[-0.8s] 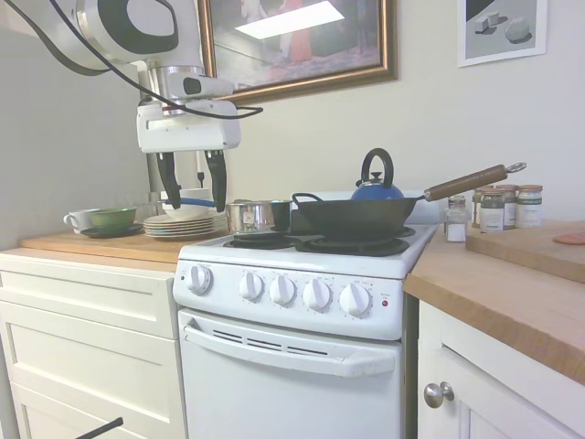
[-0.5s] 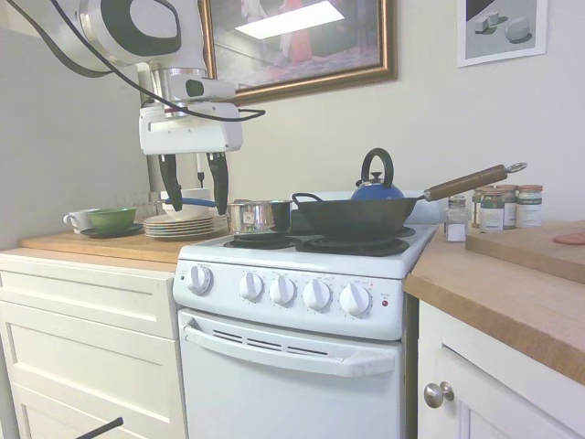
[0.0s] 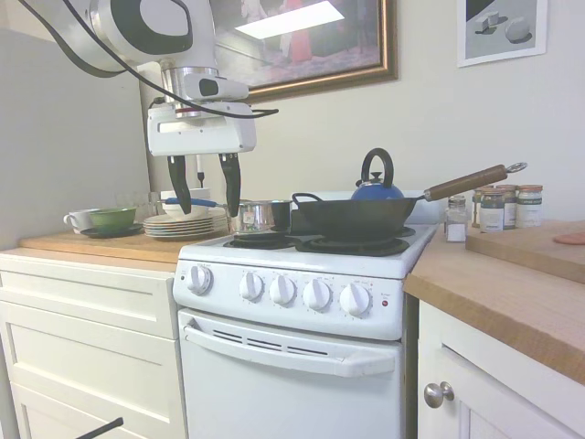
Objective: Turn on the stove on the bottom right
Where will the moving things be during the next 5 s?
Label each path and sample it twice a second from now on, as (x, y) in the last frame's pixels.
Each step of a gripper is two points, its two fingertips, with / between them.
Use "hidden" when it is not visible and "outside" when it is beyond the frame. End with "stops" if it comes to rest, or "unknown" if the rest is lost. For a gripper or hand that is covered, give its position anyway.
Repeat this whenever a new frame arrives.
gripper: (228, 210)/(191, 207) (252, 233)/(213, 230) (273, 249)/(242, 246) (288, 257)/(273, 257) (299, 269)/(298, 269) (314, 281)/(314, 281) (327, 286)/(327, 286) (337, 285)/(337, 285) (339, 280)/(339, 280) (346, 273)/(346, 273) (353, 285)/(353, 285)

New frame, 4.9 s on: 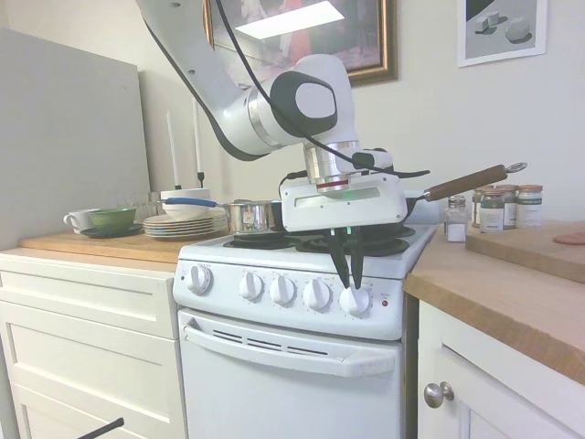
gripper: (351, 282)/(351, 282) (355, 289)/(355, 289) (353, 288)/(353, 288) (348, 286)/(348, 286) (335, 296)/(335, 296) (338, 311)/(338, 311) (339, 318)/(339, 318) (330, 308)/(330, 308) (300, 276)/(300, 276) (273, 252)/(273, 252) (267, 236)/(251, 235)

